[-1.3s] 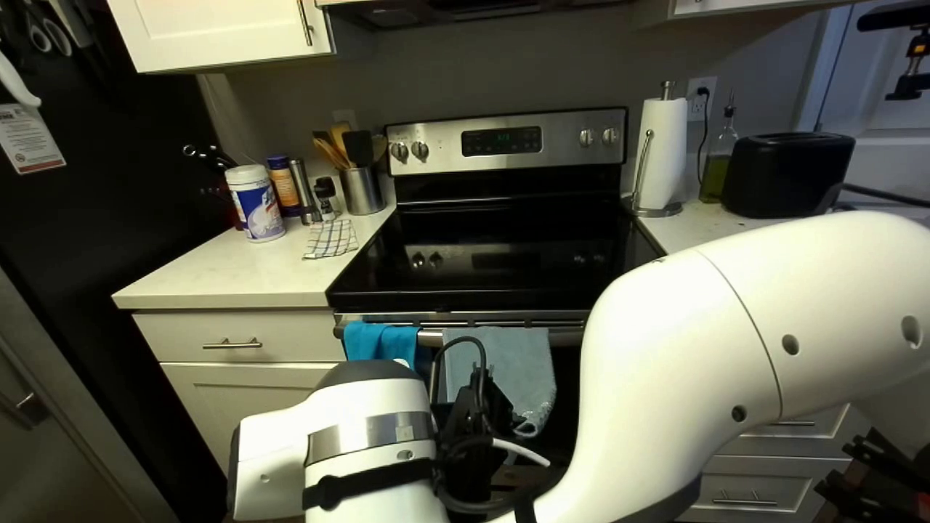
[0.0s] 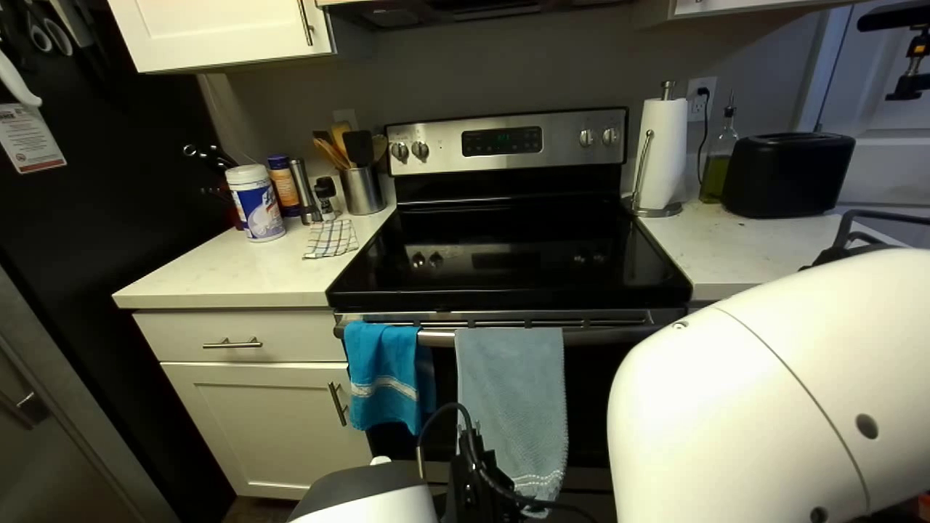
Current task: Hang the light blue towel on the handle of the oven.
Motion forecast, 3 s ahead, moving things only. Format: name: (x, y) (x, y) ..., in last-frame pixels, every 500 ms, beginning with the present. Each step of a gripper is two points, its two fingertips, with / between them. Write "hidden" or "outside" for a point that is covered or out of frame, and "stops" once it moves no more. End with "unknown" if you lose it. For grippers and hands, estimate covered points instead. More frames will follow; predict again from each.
light blue towel: (511, 413) (513, 412) (511, 402) (510, 394) stops
gripper: (531, 497)/(531, 502) (536, 498)/(537, 503) (533, 481)/(539, 514) (525, 455)/(535, 522) (514, 436)/(519, 509) (495, 418)/(488, 492) (481, 380)/(463, 450)

